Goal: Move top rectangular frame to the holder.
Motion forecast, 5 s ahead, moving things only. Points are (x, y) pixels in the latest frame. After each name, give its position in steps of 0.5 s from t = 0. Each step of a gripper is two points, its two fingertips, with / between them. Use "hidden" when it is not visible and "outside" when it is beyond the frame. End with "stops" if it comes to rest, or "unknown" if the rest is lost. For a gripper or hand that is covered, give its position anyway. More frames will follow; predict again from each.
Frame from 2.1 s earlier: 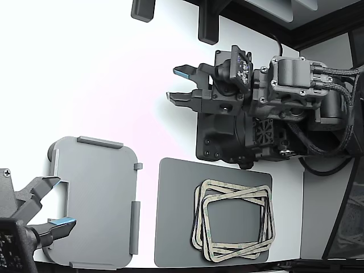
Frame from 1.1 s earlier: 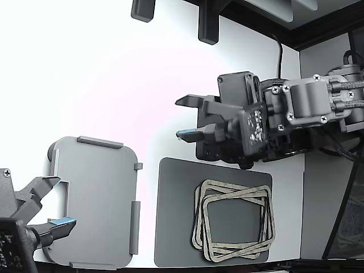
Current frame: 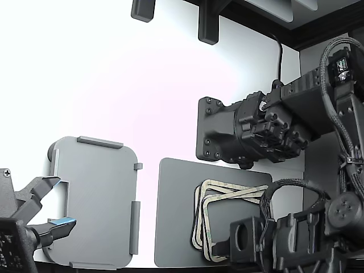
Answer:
beige rectangular frame: (239, 222) (239, 222) (239, 222) (239, 222) (239, 222) (239, 222) (239, 222) (237, 229) (234, 241) (212, 248) (175, 245)
right gripper: (212, 250)/(225, 254) (209, 249)/(222, 252) (206, 245)/(218, 247) (204, 242)/(215, 243) (203, 240)/(213, 241) (203, 239)/(209, 240) (204, 239)/(208, 239) (202, 241)/(206, 241) (200, 244)/(203, 245) (181, 236)/(184, 237) (149, 212)/(151, 214)

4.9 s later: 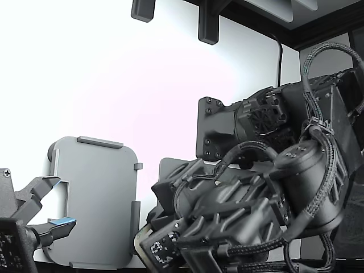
beige rectangular frame: (182, 247) (135, 230) (109, 218) (100, 212) (98, 208) (97, 205) stops
right gripper: (154, 219)/(156, 221) (122, 175)/(123, 178) (106, 158)/(106, 161) (100, 150)/(101, 154) (101, 147)/(101, 150) stops

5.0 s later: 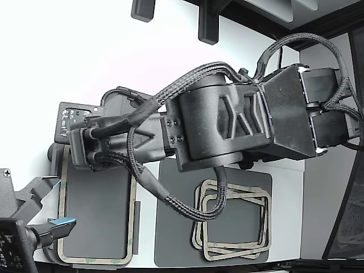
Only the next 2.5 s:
right gripper: (100, 145)/(100, 150) (98, 142)/(97, 159) (98, 115)/(95, 133) (115, 96)/(111, 116) (144, 83)/(139, 105) (173, 70)/(167, 94)

